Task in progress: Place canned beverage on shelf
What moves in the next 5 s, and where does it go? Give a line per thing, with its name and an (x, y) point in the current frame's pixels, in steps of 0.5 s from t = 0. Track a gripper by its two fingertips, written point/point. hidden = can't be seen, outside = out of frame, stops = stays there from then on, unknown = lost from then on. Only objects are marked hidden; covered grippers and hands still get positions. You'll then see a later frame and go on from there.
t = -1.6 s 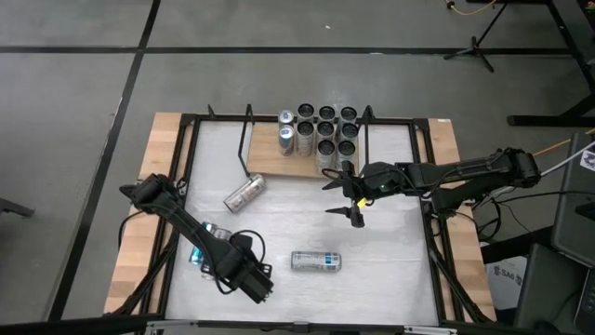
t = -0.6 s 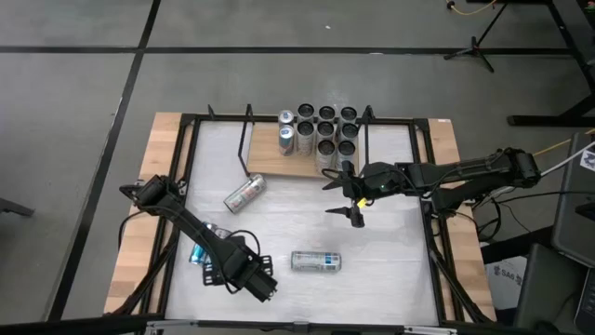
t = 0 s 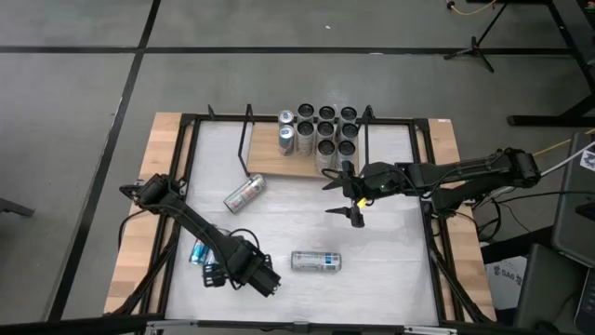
robot's left gripper: (226, 279)/(249, 274) (234, 272)/(249, 270) (252, 238)/(265, 244) (266, 202)/(268, 215) (282, 195)/(278, 208) (287, 204)/(280, 216) (288, 206)/(281, 218) (291, 202)/(282, 217) (291, 200)/(282, 219) (286, 200)/(286, 221) (289, 201)/(290, 222)

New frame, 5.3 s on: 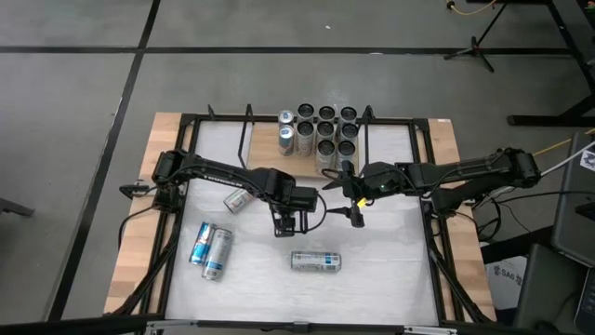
robot's left gripper: (289, 203)/(290, 220) (293, 194)/(294, 206) (293, 163)/(293, 176) (286, 146)/(287, 158) (285, 148)/(287, 160) (286, 147)/(288, 161) (285, 144)/(287, 162) (278, 146)/(282, 164) (270, 147)/(275, 165) (255, 151)/(263, 171) (240, 183)/(250, 203)

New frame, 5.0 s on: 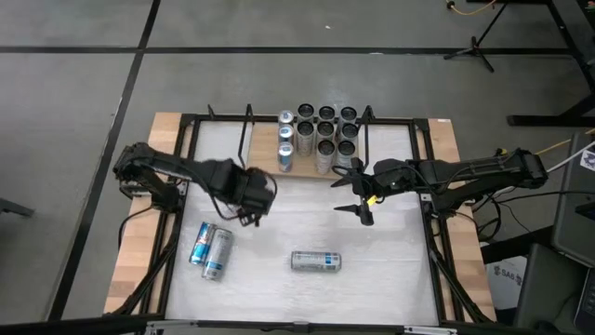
tall silver can: (218, 254) (218, 254) (218, 254) (217, 254) (216, 254) (215, 254) (218, 255) (221, 257) (255, 237) (294, 205) (316, 197)
small blue and silver can: (202, 243) (202, 243) (202, 243) (201, 243) (200, 243) (199, 243) (200, 243) (201, 244) (208, 246) (213, 247) (218, 249)
robot's left gripper: (240, 183)/(250, 203) (223, 205)/(236, 222) (218, 228)/(234, 240) (219, 240)/(236, 250) (217, 240)/(235, 249) (213, 238)/(231, 246) (213, 239)/(231, 247) (221, 240)/(233, 246) (267, 224)/(278, 232) (302, 192)/(309, 203) (325, 187)/(330, 201)

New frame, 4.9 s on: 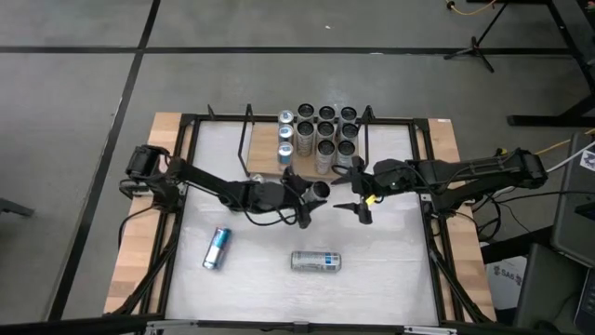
tall silver can: (314, 196) (325, 200) stops
robot's left gripper: (320, 185)/(325, 199) (333, 190)/(337, 203) (334, 187)/(338, 200) (334, 187)/(338, 203) (333, 185)/(338, 204) (333, 183)/(339, 204) (333, 181)/(340, 202) (333, 167)/(339, 189) (343, 162)/(348, 185) (343, 145)/(346, 171) (339, 160)/(340, 185)
robot's right gripper: (333, 206)/(331, 185) (332, 201)/(332, 181) (331, 199)/(333, 180) (331, 199)/(333, 180) (331, 199)/(333, 180) (332, 199)/(333, 180) (335, 200)/(335, 180) (351, 193)/(351, 173) (366, 190)/(365, 169) stops

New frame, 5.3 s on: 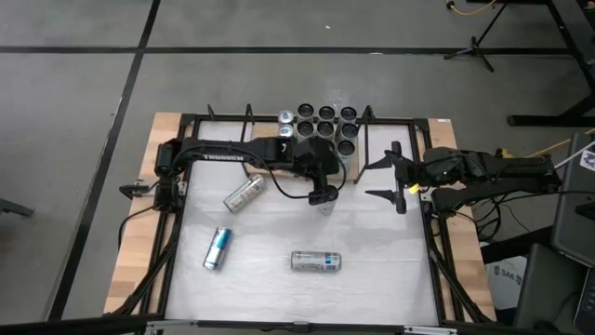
tall silver can: (327, 200) (327, 200) (327, 200) (327, 200) (327, 200) (324, 196) (311, 175) (293, 144) (280, 126) (267, 108) (265, 109)
robot's left gripper: (336, 167)/(337, 191) (333, 180)/(333, 203) (331, 186)/(332, 209) (330, 186)/(332, 209) (330, 189)/(332, 205) (329, 186)/(331, 200) (315, 163)/(316, 177) (288, 120)/(291, 135) (267, 90)/(272, 104) (261, 88)/(266, 100) (268, 96)/(272, 108)

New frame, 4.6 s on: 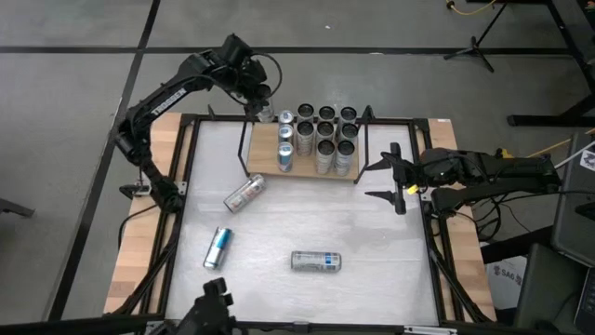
tall silver can: (264, 104) (265, 110) (265, 116) stops
robot's left gripper: (263, 90)/(268, 102) (269, 98)/(273, 109) (267, 107)/(271, 118) (266, 107)/(271, 118) (264, 107)/(270, 120) (264, 107)/(270, 120) (264, 107)/(270, 120) (266, 108)/(271, 122) (265, 106)/(272, 123) (263, 100)/(270, 119) (266, 104)/(273, 124)

